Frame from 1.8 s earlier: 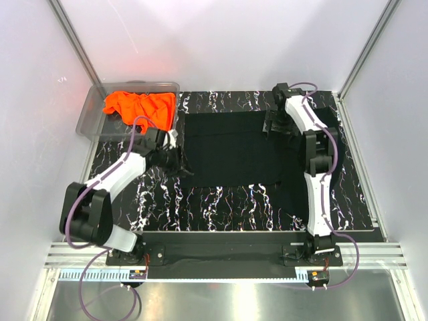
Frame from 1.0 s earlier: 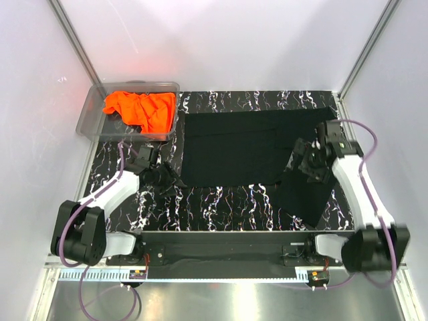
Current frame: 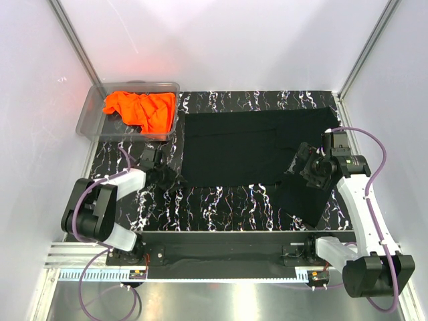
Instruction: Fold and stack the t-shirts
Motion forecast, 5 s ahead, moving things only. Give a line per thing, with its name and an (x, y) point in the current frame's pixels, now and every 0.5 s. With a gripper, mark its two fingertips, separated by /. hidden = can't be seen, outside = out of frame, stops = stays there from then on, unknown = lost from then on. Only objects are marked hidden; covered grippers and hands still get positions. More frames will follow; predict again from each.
black t-shirt: (266, 155) (266, 155) (266, 155) (266, 155) (266, 155) (266, 156) (264, 158) (262, 159) (261, 150) (261, 144) (259, 141)
left gripper: (186, 183)/(177, 191) (183, 185)/(179, 189) (182, 185)/(179, 187) (181, 185)/(179, 187) (181, 185)/(179, 187) (179, 184)/(177, 186) (177, 186)/(175, 187) (175, 188)/(173, 189) (178, 163)/(176, 164) (179, 145)/(177, 146) (177, 142)/(175, 144)
right gripper: (286, 173)/(308, 186) (305, 184)/(323, 203) (316, 188)/(327, 202) (321, 190)/(327, 200) (323, 190)/(327, 196) (325, 189)/(327, 194) (326, 186)/(328, 191) (328, 181)/(330, 184) (328, 158)/(330, 160) (327, 138)/(329, 141) (319, 127)/(322, 129)

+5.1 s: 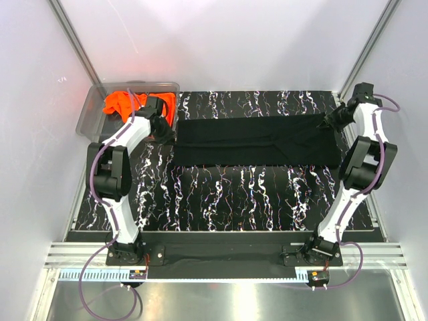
left gripper: (177, 142)/(175, 144) (177, 142)/(175, 144) (179, 138)/(173, 143) (185, 135)/(176, 139) (194, 141)/(182, 143) (199, 151)/(187, 151) (202, 158)/(190, 157) (202, 160)/(189, 158) (202, 158)/(189, 157) (202, 157)/(188, 156) (208, 156)/(195, 154)
right gripper: (318, 126)/(321, 128) (314, 126)/(317, 128) (312, 122)/(316, 127) (302, 117)/(308, 125) (285, 123)/(293, 131) (273, 135)/(283, 141) (264, 141)/(276, 147) (264, 136)/(276, 140) (265, 132)/(277, 137) (288, 115)/(305, 129) (324, 140)/(332, 151)

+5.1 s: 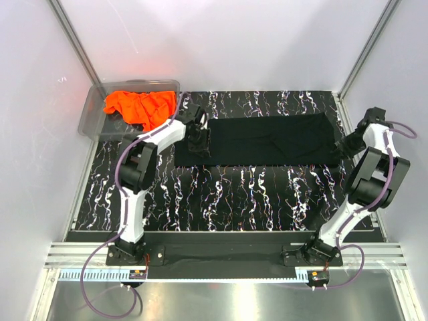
black t-shirt: (258, 141) (259, 142) (258, 155) (255, 165) (249, 160) (246, 158) (242, 160) stops
left gripper: (210, 156)/(197, 154) (211, 162)/(197, 160) (223, 191)/(211, 188) (233, 210)/(218, 206) (223, 195)/(205, 191) (232, 197)/(215, 196) (243, 201)/(226, 202) (236, 198)/(219, 199) (211, 208)/(195, 209) (204, 214)/(190, 215) (205, 218)/(192, 219)
right gripper: (332, 146)/(337, 156) (303, 138)/(319, 155) (290, 131)/(311, 149) (282, 133)/(306, 147) (268, 127)/(292, 133) (248, 122)/(270, 124) (236, 123)/(256, 123) (235, 122)/(256, 122) (248, 132)/(271, 134) (259, 197)/(278, 203) (263, 220)/(278, 225)

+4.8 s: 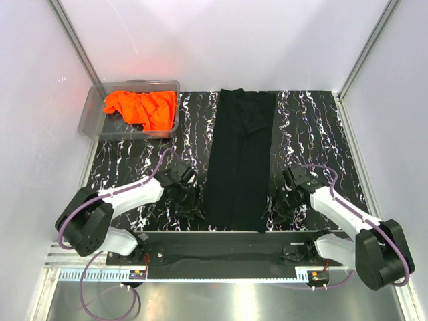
black t-shirt: (240, 161) (240, 161) (240, 161) (240, 161) (240, 162) (239, 164) (240, 156) (241, 143) (241, 140) stops
left gripper: (204, 218)/(191, 218) (207, 219)/(192, 220) (208, 218)/(194, 220) (207, 219)/(198, 220) (204, 221)/(201, 221) (205, 223)/(201, 223) (212, 197)/(208, 198) (213, 156)/(210, 157) (215, 142)/(212, 143) (216, 139)/(213, 141) (216, 130)/(208, 134)
right gripper: (263, 217)/(278, 223) (263, 224)/(278, 227) (259, 225)/(271, 229) (260, 226)/(266, 229) (261, 226)/(265, 228) (264, 224)/(267, 226) (264, 201)/(267, 203) (263, 161)/(267, 162) (263, 148)/(267, 150) (264, 143)/(268, 145) (272, 131)/(276, 137)

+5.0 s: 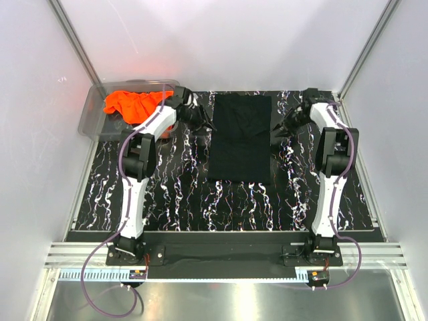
black t-shirt: (241, 139) (241, 139) (241, 139) (237, 148) (233, 159) (232, 160) (231, 161) (231, 163) stops
left gripper: (216, 130)/(208, 134) (217, 150)/(211, 152) (218, 170)/(213, 171) (215, 185)/(211, 186) (213, 201)/(209, 202) (215, 205)/(211, 205) (218, 207)/(214, 208) (218, 209)/(214, 210) (212, 213)/(208, 215) (209, 189)/(204, 191) (208, 174)/(203, 175)
right gripper: (272, 130)/(276, 136) (261, 149)/(266, 153) (250, 168)/(255, 169) (254, 184)/(259, 185) (260, 200)/(264, 201) (249, 204)/(253, 205) (237, 207)/(241, 208) (241, 208)/(245, 210) (255, 202)/(260, 204) (251, 179)/(256, 181) (257, 166)/(262, 167)

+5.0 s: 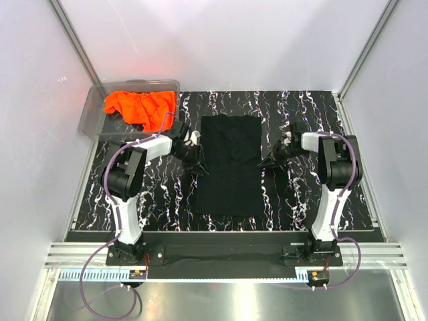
black t-shirt: (230, 166) (230, 166) (230, 166) (230, 166) (230, 166) (230, 166) (230, 166) (229, 168) (227, 177) (226, 185) (225, 179)
left gripper: (208, 173)/(203, 175) (201, 173)/(188, 176) (194, 204)/(185, 214) (197, 216)/(187, 226) (200, 211)/(190, 222) (201, 208)/(192, 219) (199, 210)/(194, 214) (197, 210)/(193, 213) (193, 216)/(189, 218) (186, 220)/(183, 222) (191, 187)/(188, 189)
right gripper: (258, 165)/(263, 167) (271, 159)/(281, 168) (248, 186)/(261, 202) (258, 206)/(263, 216) (262, 212)/(269, 222) (257, 208)/(263, 219) (257, 211)/(260, 216) (256, 214)/(259, 217) (254, 222)/(257, 224) (252, 228)/(256, 230) (253, 201)/(257, 203)

